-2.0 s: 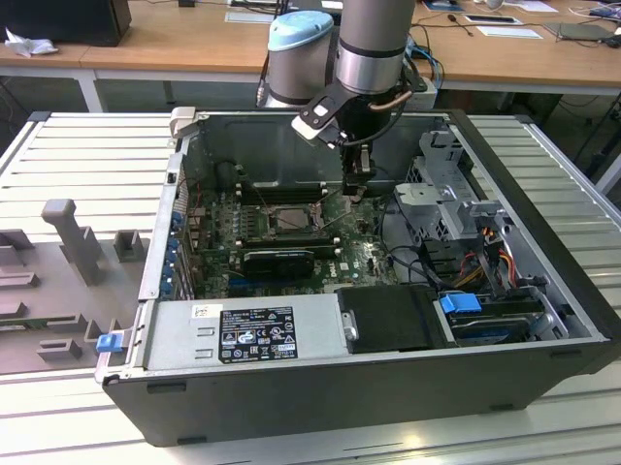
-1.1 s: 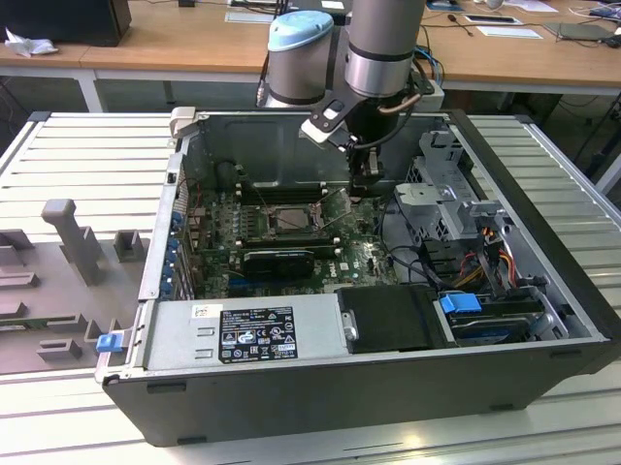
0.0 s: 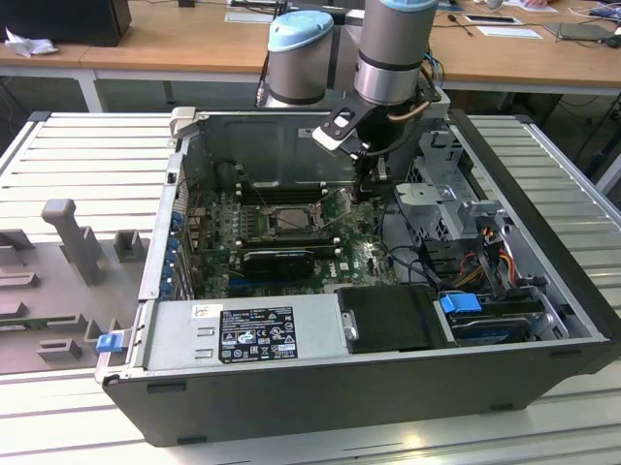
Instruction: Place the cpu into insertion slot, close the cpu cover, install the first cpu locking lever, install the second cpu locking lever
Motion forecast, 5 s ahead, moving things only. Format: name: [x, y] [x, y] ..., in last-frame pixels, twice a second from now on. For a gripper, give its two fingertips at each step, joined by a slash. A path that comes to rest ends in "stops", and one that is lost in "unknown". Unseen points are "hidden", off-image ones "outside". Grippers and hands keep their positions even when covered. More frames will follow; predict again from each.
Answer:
first metal CPU locking lever: [336, 219] [334, 218] [331, 216] [327, 214] [323, 214] [319, 215] [314, 215] [312, 216] [308, 218] [305, 219] [303, 220]
gripper: [361, 201]/[361, 201] [356, 201]/[356, 201] [349, 201]/[349, 201] [339, 201]/[339, 201] [325, 201]/[325, 201] [316, 202]/[316, 201] [314, 205]/[314, 205] [309, 208]/[309, 208] [305, 208]/[305, 208] [298, 209]/[298, 208] [296, 209]/[296, 208]

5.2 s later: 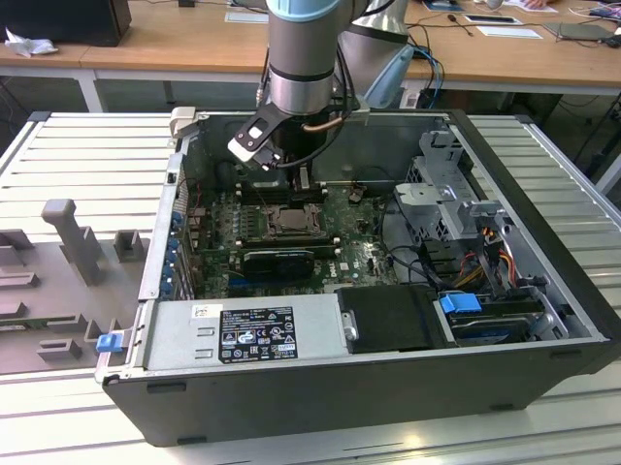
gripper: [295, 209]/[295, 208] [295, 207]/[295, 207] [295, 205]/[295, 205] [295, 199]/[295, 199] [296, 191]/[296, 191] [296, 185]/[296, 185] stops

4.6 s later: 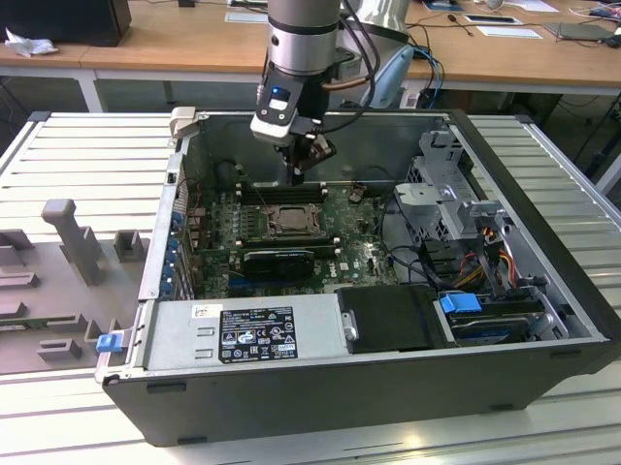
gripper: [295, 185]/[295, 185] [295, 185]/[294, 185] [294, 185]/[294, 185] [294, 185]/[294, 185] [294, 185]/[293, 185] [294, 185]/[293, 185] [293, 185]/[293, 185] [293, 185]/[292, 185] [292, 186]/[292, 186] [281, 188]/[281, 188] [269, 190]/[268, 190]

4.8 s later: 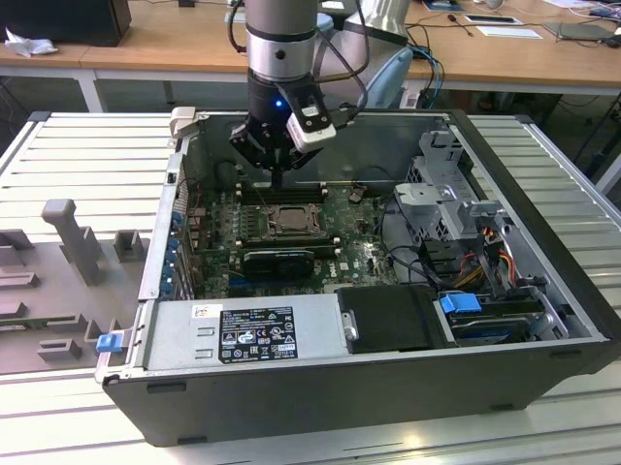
second metal CPU locking lever: [260, 196] [260, 196] [260, 196] [260, 196] [260, 196] [260, 196] [260, 195] [261, 195] [266, 194] [270, 193] [275, 194]
gripper: [273, 190]/[273, 190] [269, 191]/[268, 191] [254, 192]/[254, 192] [247, 194]/[247, 194] [245, 193]/[244, 193] [243, 190]/[243, 190] [243, 187]/[243, 187] [246, 185]/[246, 185] [259, 185]/[258, 185] [271, 185]/[271, 185] [281, 184]/[280, 184]

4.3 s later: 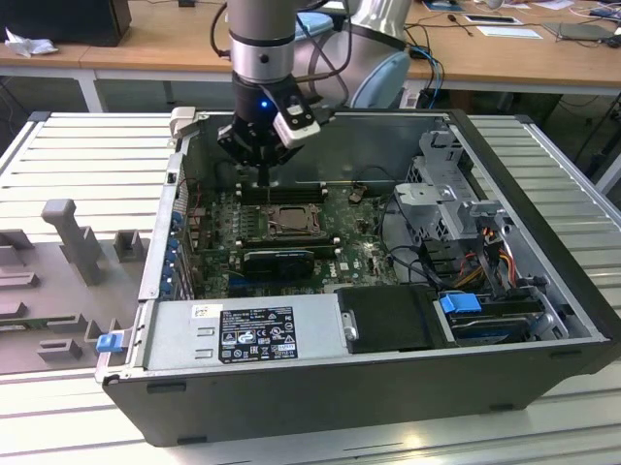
second metal CPU locking lever: [269, 193] [273, 194] [277, 195] [281, 196] [285, 197] [287, 198] stops
gripper: [266, 185]/[265, 185] [279, 185]/[279, 185] [281, 184]/[281, 184] [284, 188]/[284, 188] [287, 189]/[286, 189] [290, 191]/[289, 191] [292, 191]/[292, 191] [294, 193]/[294, 193] [295, 194]/[295, 194] stops

